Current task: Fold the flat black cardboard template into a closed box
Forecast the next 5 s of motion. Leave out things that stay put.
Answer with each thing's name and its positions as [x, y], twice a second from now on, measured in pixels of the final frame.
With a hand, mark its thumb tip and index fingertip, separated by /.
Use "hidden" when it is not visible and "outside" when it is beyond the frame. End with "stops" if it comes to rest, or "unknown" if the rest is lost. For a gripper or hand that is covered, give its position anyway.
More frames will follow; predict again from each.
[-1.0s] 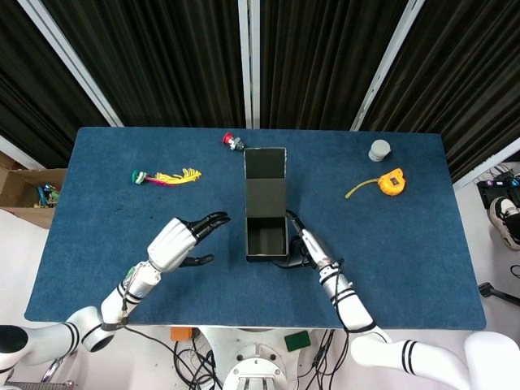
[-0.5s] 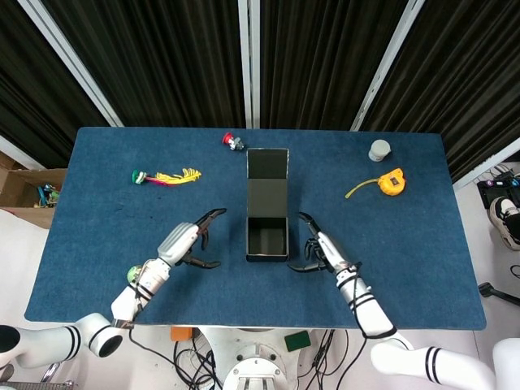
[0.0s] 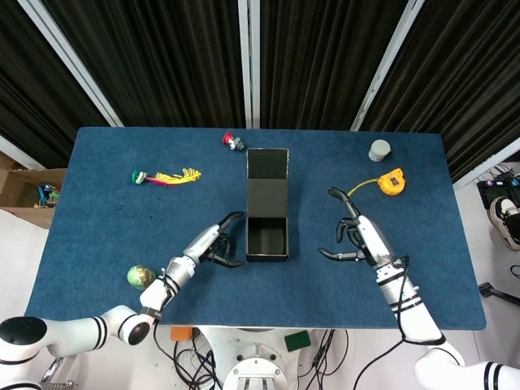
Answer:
black cardboard box: [267, 206] [273, 207] [274, 206] [274, 209] [272, 239] [265, 245] [253, 245] [254, 244] [252, 237] [249, 229] [250, 228]
left robot hand: [242, 263]/[244, 213] [253, 263]/[250, 213] [259, 262]/[252, 214] [260, 266]/[251, 219] [251, 267]/[258, 220] [244, 262]/[251, 216] [235, 259]/[241, 206] [234, 261]/[233, 210] [205, 254]/[207, 200] [181, 248]/[186, 191] [175, 243]/[179, 188]
right robot hand: [318, 249]/[329, 191] [323, 249]/[333, 193] [327, 243]/[338, 196] [315, 223]/[322, 183] [271, 220]/[259, 181] [260, 241]/[250, 194] [262, 249]/[253, 198] [263, 250]/[253, 201] [261, 249]/[249, 212] [258, 247]/[245, 223] [258, 244]/[246, 224]

